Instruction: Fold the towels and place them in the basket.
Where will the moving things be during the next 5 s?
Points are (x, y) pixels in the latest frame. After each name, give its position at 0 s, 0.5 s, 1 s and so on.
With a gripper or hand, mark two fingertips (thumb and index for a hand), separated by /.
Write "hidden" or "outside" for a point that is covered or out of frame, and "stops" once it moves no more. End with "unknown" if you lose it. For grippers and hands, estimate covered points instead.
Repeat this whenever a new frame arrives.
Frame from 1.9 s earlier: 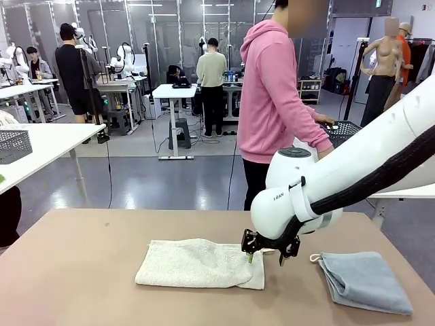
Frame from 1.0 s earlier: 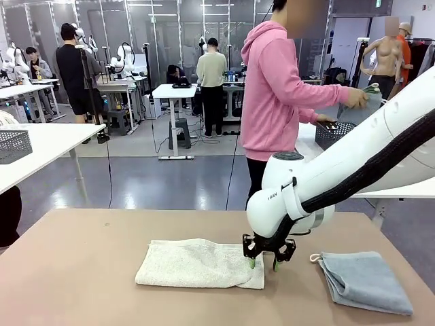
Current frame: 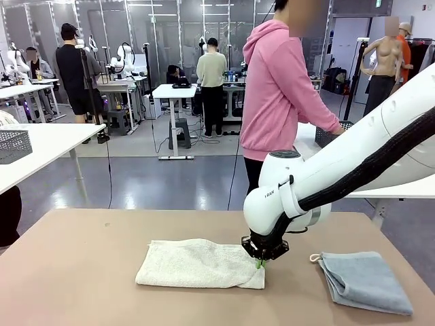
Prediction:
cream towel: (202, 264) (201, 264) (210, 264) (226, 263) (238, 261) (226, 261) (215, 263) (213, 263) stops
hand on the left: (347, 134)/(349, 139) (334, 121)/(332, 128) (292, 168)/(288, 175) (273, 193)/(268, 198) (274, 188)/(270, 193) (254, 189)/(250, 194) (233, 186)/(230, 192) (213, 186)/(210, 192) (192, 186)/(190, 192) (181, 187)/(179, 192) (196, 187)/(193, 193)
hand on the right: outside outside outside (328, 122)/(336, 121) outside outside outside outside outside (265, 183)/(265, 188) (275, 184)/(276, 190)
robot's right gripper: (261, 267)/(260, 267) (255, 265)/(254, 265) (256, 252)/(255, 252) (280, 245)/(280, 245) (281, 229)/(280, 230) (235, 228)/(234, 228) (203, 236)/(203, 236) (193, 243)/(178, 242) (195, 241)/(177, 239) (205, 238)/(175, 235) (206, 238)/(177, 234)

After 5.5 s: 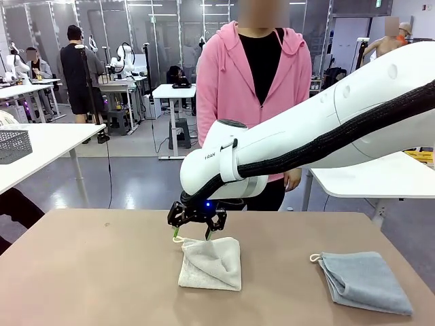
hand on the left: (213, 186)/(210, 192) (211, 186)/(209, 192) (208, 184)/(206, 191) (205, 188)/(203, 193) (200, 189)/(197, 194) (196, 187)/(193, 193) (197, 187)/(195, 193) (201, 188)/(198, 193) (204, 188)/(201, 193) (202, 189)/(199, 194) (198, 190)/(195, 195)
hand on the right: (285, 185)/(286, 192) (284, 187)/(285, 193) (281, 187)/(282, 193) (274, 184)/(274, 191) (268, 185)/(268, 190) (264, 185)/(265, 191) (265, 185)/(266, 191) (268, 183)/(269, 189) (270, 182)/(271, 188) (268, 182)/(269, 188) (264, 181)/(264, 187)
robot's right gripper: (206, 238)/(176, 234) (206, 238)/(176, 234) (213, 229)/(181, 223) (250, 230)/(223, 215) (257, 253)/(237, 234) (250, 263)/(232, 243) (245, 265)/(228, 246) (235, 263)/(225, 251) (230, 262)/(222, 254) (224, 258)/(223, 257) (225, 257)/(223, 256)

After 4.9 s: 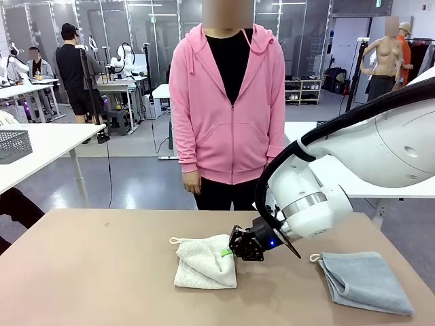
cream towel: (206, 263) (212, 255) (218, 238) (244, 231) (288, 235) (338, 250) (350, 260) (358, 269) (364, 279) (369, 287) (369, 287)
hand on the left: (200, 190)/(197, 195) (190, 192)/(188, 196) (184, 192)/(181, 196) (184, 193)/(181, 197) (186, 194)/(183, 199) (187, 195)/(184, 200) stops
hand on the right: (266, 181)/(266, 187) (256, 179)/(257, 185) (251, 178)/(251, 184) (250, 179)/(251, 185) (251, 182)/(252, 188) (252, 183)/(254, 189) (253, 183)/(255, 189) (253, 183)/(254, 189) (253, 182)/(254, 188) (253, 181)/(254, 187) (258, 183)/(259, 188)
robot's right gripper: (224, 257)/(223, 255) (226, 254)/(224, 252) (224, 212)/(222, 211) (240, 211)/(238, 211) (292, 209)/(290, 208) (342, 223)/(340, 221) (356, 237)/(355, 236) (388, 250)/(366, 243) (409, 258)/(375, 252) (412, 249)/(377, 245) (412, 248)/(377, 244)

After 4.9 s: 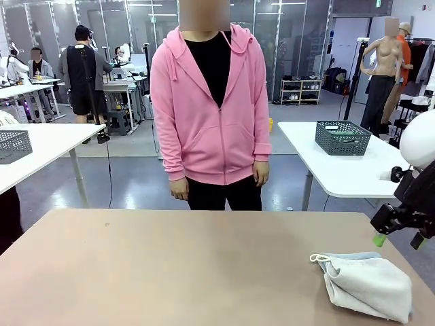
cream towel: (369, 287) (369, 287) (369, 287) (369, 287) (369, 287) (369, 287) (367, 277) (351, 257) (335, 218) (341, 142) (343, 122)
blue-gray towel: (365, 283) (365, 283) (365, 283) (365, 283) (365, 283) (365, 283) (365, 283) (354, 274) (338, 230) (341, 153) (342, 130)
hand on the left: (188, 196)/(185, 201) (199, 197)/(197, 201) (220, 199)/(217, 204) (232, 200)/(228, 204) (218, 202)/(214, 207) (204, 205)/(199, 211) (190, 208)/(186, 215) (185, 212)/(182, 218) (203, 211)/(200, 216) (237, 202)/(239, 207) (259, 193)/(263, 197)
hand on the right: (256, 181)/(257, 187) (270, 191)/(270, 196) (291, 202)/(291, 207) (305, 210)/(307, 216) (342, 227)/(349, 238) (379, 245)/(391, 260) (395, 257)/(411, 268) (368, 249)/(386, 251) (341, 206)/(354, 209) (333, 134)/(338, 139) (332, 116)/(337, 119)
robot's right gripper: (411, 248)/(377, 244) (412, 248)/(377, 244) (412, 248)/(377, 244) (434, 205)/(400, 202) outside outside stops

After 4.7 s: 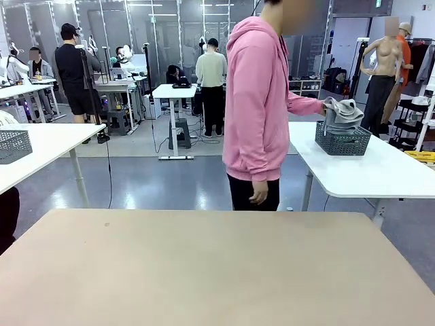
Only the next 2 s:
cream towel: (343, 112) (342, 128) (342, 132) stops
blue-gray towel: (342, 122) (342, 136) stops
hand on the left: (251, 199)/(255, 204) (264, 188)/(269, 192) (266, 189)/(269, 194) (265, 193)/(264, 199) (264, 196)/(261, 203)
hand on the right: (330, 106)/(332, 111) (334, 123)/(340, 123) outside outside outside

